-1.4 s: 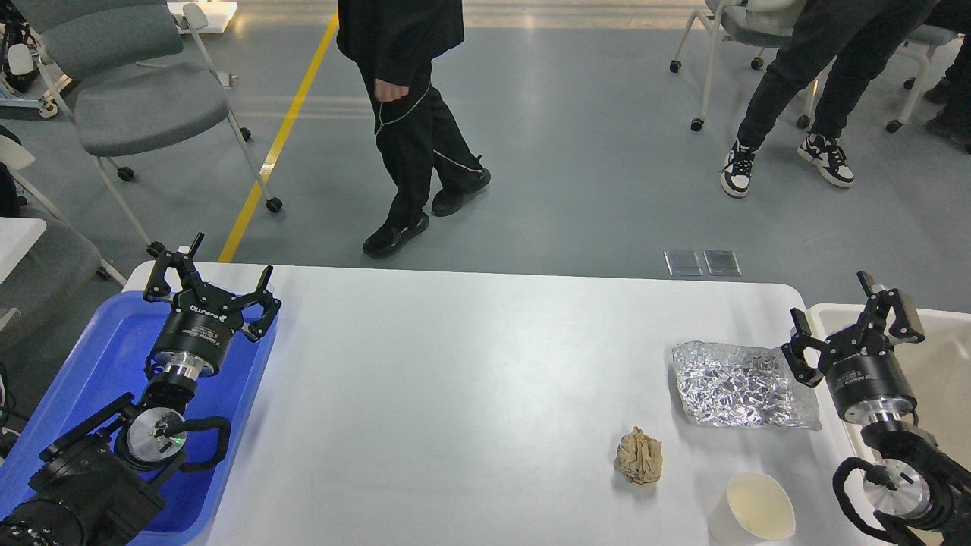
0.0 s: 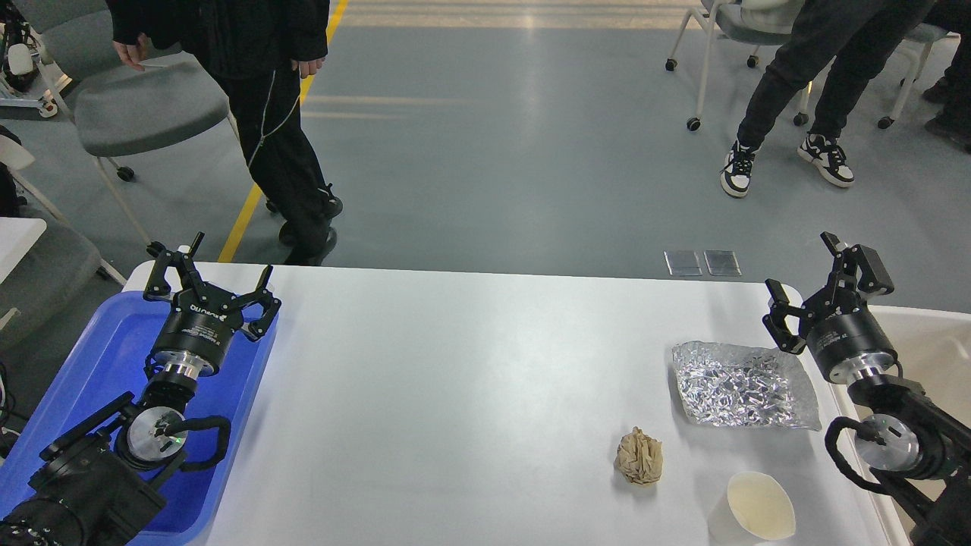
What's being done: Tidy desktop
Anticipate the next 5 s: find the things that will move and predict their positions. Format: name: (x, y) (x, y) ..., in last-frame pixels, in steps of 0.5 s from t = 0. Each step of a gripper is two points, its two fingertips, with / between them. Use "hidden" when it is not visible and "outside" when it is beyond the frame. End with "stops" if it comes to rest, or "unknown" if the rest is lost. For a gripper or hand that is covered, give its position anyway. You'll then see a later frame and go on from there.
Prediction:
white paper cup: (751, 511) (751, 511) (751, 511) (751, 511) (751, 511) (751, 511) (751, 511) (749, 510) (761, 492) (797, 436) (823, 364)
robot's right gripper: (838, 233)/(786, 274) (831, 240)/(781, 281) (773, 230)/(754, 284) (716, 311)/(743, 338) (719, 425)/(761, 413) (739, 482)/(781, 459) (740, 480)/(759, 470) (750, 476)/(750, 476) (755, 471)/(755, 471) (804, 401)/(804, 401) (837, 318)/(837, 318)

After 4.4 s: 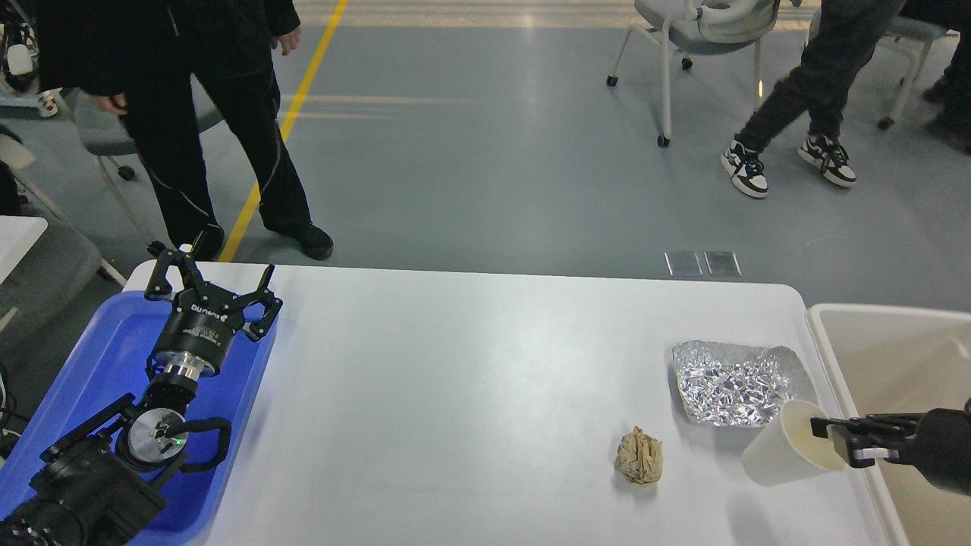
white paper cup: (794, 444) (820, 373) (841, 319) (893, 312) (944, 308) (953, 351) (963, 391) (964, 421) (959, 436) hidden hidden
robot's right gripper: (801, 410)/(801, 410) (833, 328)/(833, 328) (859, 279)/(859, 279) (933, 262)/(933, 262) outside outside outside outside outside outside outside

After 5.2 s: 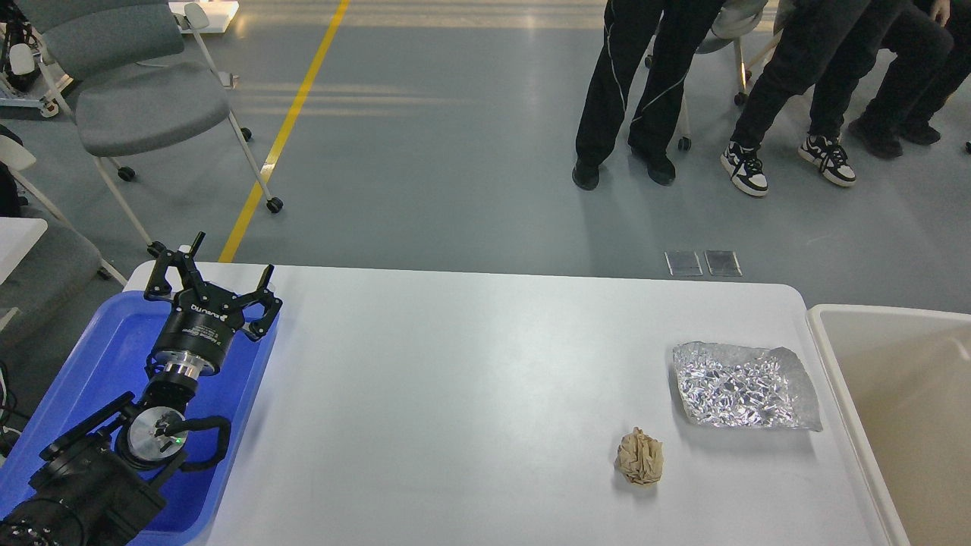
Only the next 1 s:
robot's right gripper: outside outside/(964, 387) (930, 288)/(859, 318)

